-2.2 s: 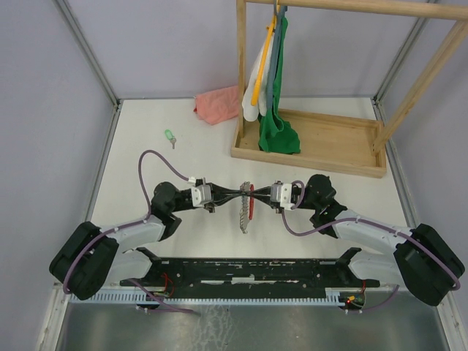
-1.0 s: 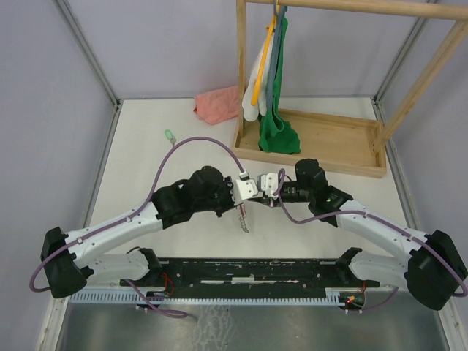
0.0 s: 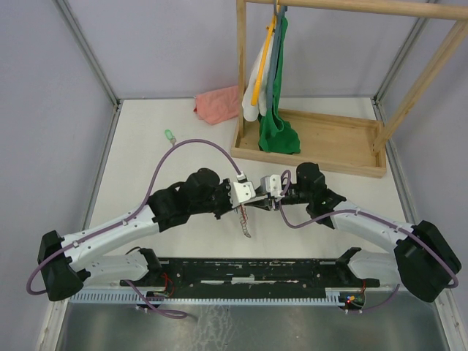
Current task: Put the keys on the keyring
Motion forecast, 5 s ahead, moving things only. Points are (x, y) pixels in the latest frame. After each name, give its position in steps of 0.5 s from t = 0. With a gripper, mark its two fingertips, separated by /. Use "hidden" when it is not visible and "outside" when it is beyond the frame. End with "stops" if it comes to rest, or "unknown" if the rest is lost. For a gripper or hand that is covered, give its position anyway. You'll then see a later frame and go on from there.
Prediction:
metal keyring holder with red handle: (243, 215) (244, 216) (244, 216) (245, 214) (246, 209) (247, 211) (248, 213) (249, 211) (248, 210) (248, 216) (248, 223)
key with blue tag: hidden hidden hidden hidden (243, 203) (244, 205) (246, 208) (246, 207) (245, 204) (242, 210) (239, 212)
robot's left gripper: (239, 202)/(239, 202) (241, 203)/(241, 203) (242, 203)/(242, 203) (235, 193)/(237, 199) (236, 190)/(239, 197) (240, 197)/(241, 203) (243, 200)/(243, 204) (245, 202)/(245, 202) (244, 200)/(244, 200) (244, 202)/(244, 202) (245, 206)/(245, 206)

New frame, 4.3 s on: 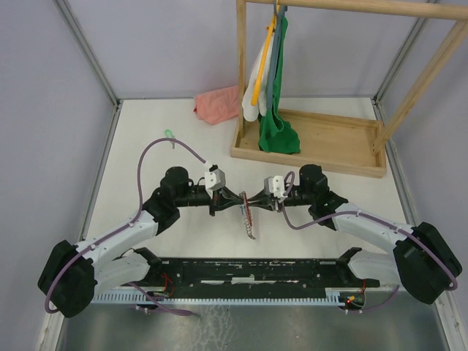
metal keyring holder with red handle: (248, 214) (248, 221) (249, 226) (250, 228) (248, 228) (250, 214) (253, 215) (254, 220) (251, 220) (250, 220) (251, 216)
robot's right gripper: (248, 204)/(247, 201) (247, 209)/(247, 202) (246, 211)/(245, 203) (242, 213)/(243, 205) (242, 209)/(242, 209) (249, 205)/(249, 205) (252, 207)/(252, 207) (252, 207)/(252, 207) (252, 208)/(252, 208) (251, 207)/(251, 207) (251, 203)/(251, 203)

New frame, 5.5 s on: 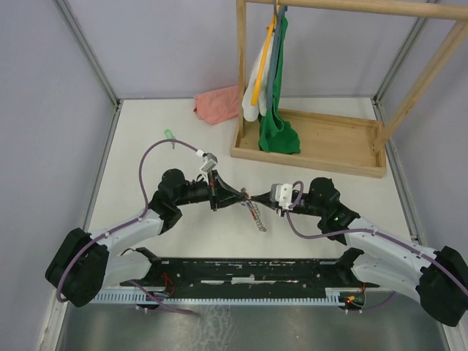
metal keyring holder with red handle: (253, 209) (253, 211) (253, 214) (252, 221) (259, 221) (259, 218) (257, 217) (251, 219) (249, 220) (250, 218) (254, 217)
key with blue tag: (245, 203) (245, 206) (246, 209) (246, 213) (249, 214) (251, 212) (252, 209) (249, 210) (247, 211) (248, 208) (249, 207)
robot's left gripper: (245, 196)/(245, 196) (247, 194)/(247, 194) (246, 201)/(246, 201) (250, 204)/(250, 204) (248, 203)/(248, 203) (250, 202)/(250, 202) (252, 202)/(252, 202) (250, 204)/(250, 204) (251, 205)/(251, 205) (248, 203)/(248, 203) (250, 201)/(250, 201)
robot's right gripper: (251, 197)/(251, 197) (250, 192)/(250, 192) (251, 204)/(251, 202) (250, 209)/(250, 205) (253, 205)/(253, 205) (253, 200)/(253, 200) (255, 198)/(255, 198) (254, 204)/(254, 203) (252, 205)/(253, 204) (254, 204)/(254, 204) (253, 200)/(253, 200)

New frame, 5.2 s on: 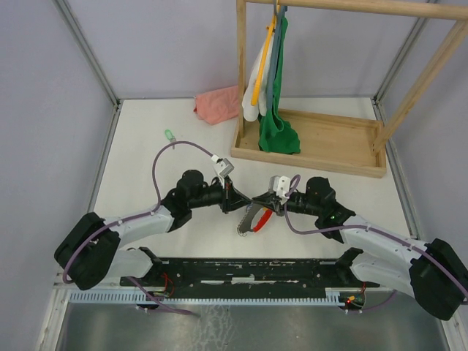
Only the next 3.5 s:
metal keyring holder with red handle: (255, 218) (255, 213) (248, 207) (241, 201) stops
key with blue tag: (249, 207) (251, 200) (245, 193) (238, 185) stops
robot's left gripper: (250, 200)/(251, 201) (217, 184)/(225, 188) (188, 179)/(206, 182) (181, 181)/(202, 182) (168, 182)/(187, 178) (154, 181)/(172, 174) (138, 189)/(157, 185) (148, 194)/(168, 191)
robot's right gripper: (252, 199)/(252, 199) (254, 194)/(254, 194) (247, 186)/(247, 186) (246, 175)/(250, 172) (271, 168)/(295, 162) (304, 176)/(332, 174) (336, 186)/(366, 187) (339, 191)/(368, 192)

